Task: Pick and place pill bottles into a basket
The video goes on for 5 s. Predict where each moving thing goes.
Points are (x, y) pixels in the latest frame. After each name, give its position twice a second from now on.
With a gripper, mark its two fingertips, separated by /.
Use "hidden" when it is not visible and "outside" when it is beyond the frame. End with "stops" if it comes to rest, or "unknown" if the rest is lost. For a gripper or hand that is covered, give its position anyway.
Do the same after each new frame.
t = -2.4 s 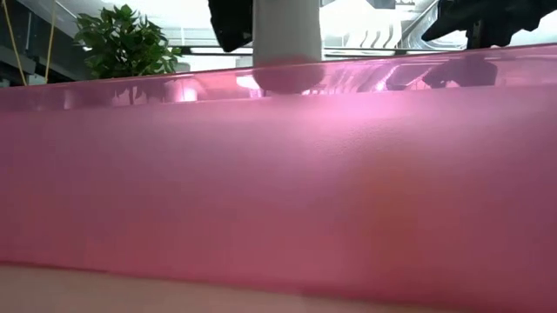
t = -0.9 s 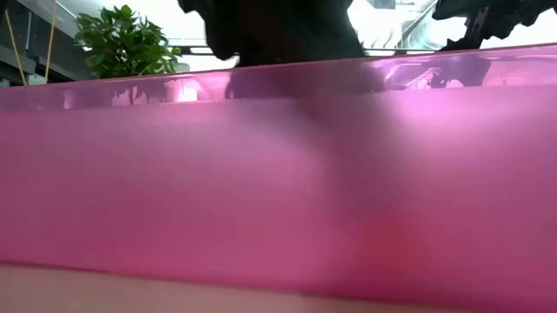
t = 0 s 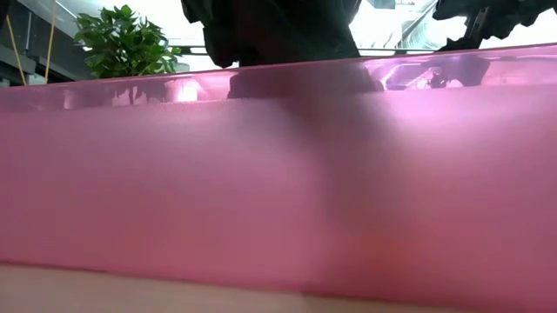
white pill bottle: (363, 158) (370, 195) stops
robot's left gripper: (340, 136)/(370, 89) (347, 135)/(394, 63) (368, 35)/outside (245, 69)/(251, 67) (247, 117)/(254, 113) (250, 122)/(262, 109) (239, 135)/(258, 131) (235, 149)/(260, 146) (238, 151)/(263, 148) (238, 151)/(263, 148) (232, 162)/(258, 160)
robot's right gripper: (433, 18)/(421, 61) (433, 18)/(421, 61) (434, 17)/(422, 60) (439, 16)/(425, 60) (441, 14)/(428, 61) (443, 12)/(430, 60) (439, 15)/(428, 62) (436, 17)/(427, 63) stops

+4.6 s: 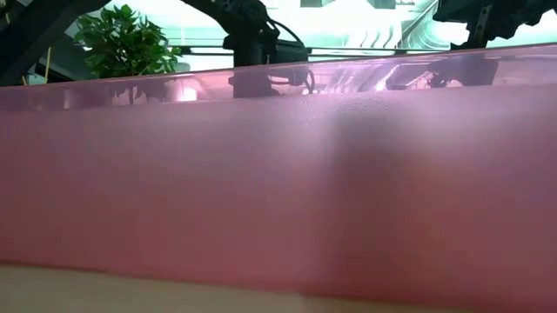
white pill bottle: hidden hidden hidden hidden hidden hidden hidden (270, 20) (254, 9) (259, 62) (275, 128)
robot's left gripper: (238, 151)/(263, 148) (237, 162)/(262, 160) (243, 163)/(268, 159) (246, 162)/(263, 159) (233, 161)/(249, 159) (252, 130)/(267, 125) (261, 67)/(274, 55) (258, 1)/outside outside (250, 40)/(260, 11) (273, 99)/(290, 73)

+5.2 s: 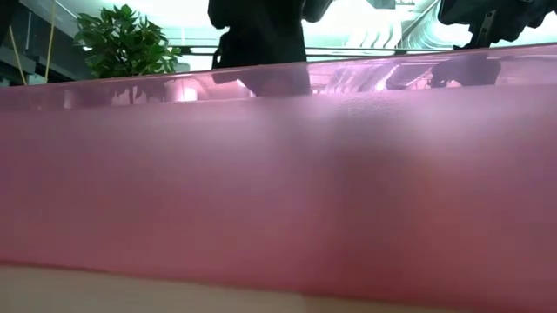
robot's left gripper: (284, 98)/(301, 72) (280, 119)/(294, 98) (286, 118)/(299, 93) (282, 138)/(295, 118) (279, 146)/(293, 120) (303, 121)/(322, 85) (299, 45)/(316, 24) (286, 38)/(304, 28) (289, 65)/(305, 60) (288, 96)/(308, 84) (288, 124)/(310, 113)

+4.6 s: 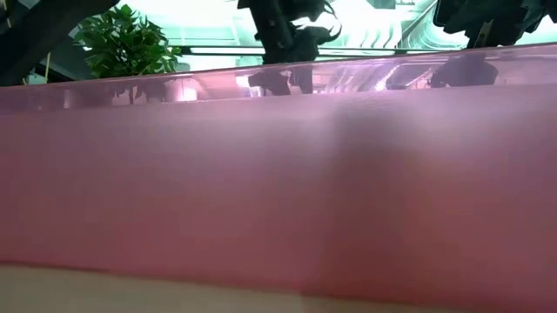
robot's left gripper: (291, 100)/(311, 88) (289, 125)/(310, 115) (296, 125)/(317, 113) (296, 143)/(317, 133) (293, 144)/(316, 134) (288, 153)/(314, 143) (291, 163)/(316, 156) (293, 163)/(318, 156) (289, 169)/(313, 163) (292, 175)/(316, 169) (298, 174)/(314, 169)
robot's right gripper: (443, 33)/(431, 77) (442, 35)/(430, 78) (441, 36)/(430, 79) (444, 41)/(433, 82) (445, 43)/(434, 84) (446, 45)/(436, 86) (445, 45)/(436, 87) (443, 48)/(435, 88) stops

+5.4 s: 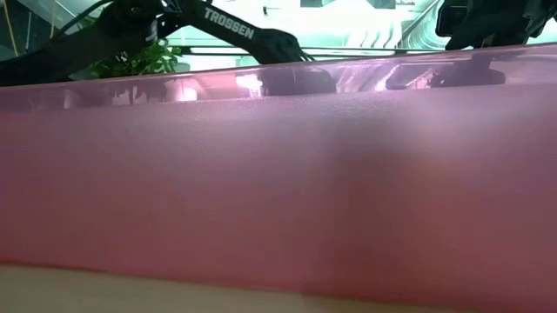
white pill bottle: hidden hidden hidden hidden hidden hidden hidden (224, 9) (225, 29) (248, 50) (245, 123)
robot's left gripper: (282, 173)/(295, 169) (269, 136)/(280, 128) (267, 76)/(278, 60) (253, 11)/outside outside outside outside (228, 8)/outside (229, 21)/outside (246, 36)/outside (248, 122)/(275, 90)
robot's right gripper: (445, 51)/(437, 91) (445, 51)/(437, 91) (447, 50)/(438, 90) (447, 50)/(438, 90) (446, 50)/(438, 90) (444, 51)/(437, 91) (443, 50)/(437, 90) (450, 45)/(442, 88) (453, 43)/(444, 87) (456, 41)/(445, 86) (471, 35)/(454, 82)

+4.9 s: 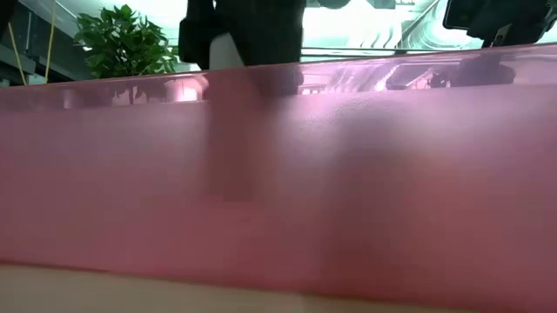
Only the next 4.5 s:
white pill bottle: (242, 117) (259, 145) (257, 141) (258, 137) (264, 136) (267, 150) (277, 183) (257, 193) (241, 191) (240, 191)
robot's left gripper: (247, 114)/(273, 81) (263, 128)/(294, 105) (259, 128)/(292, 97) (260, 127)/(295, 92) (267, 126)/(303, 88) (272, 128)/(306, 92) (277, 138)/(334, 97) (223, 137)/(247, 101) (231, 54)/outside (268, 3)/outside
robot's right gripper: (468, 36)/(452, 83) (476, 32)/(458, 80) (478, 31)/(460, 79) (478, 31)/(460, 79) (478, 31)/(460, 79) (475, 32)/(458, 79) (476, 34)/(458, 80) (479, 39)/(462, 85) (479, 40)/(460, 84) (474, 40)/(457, 84)

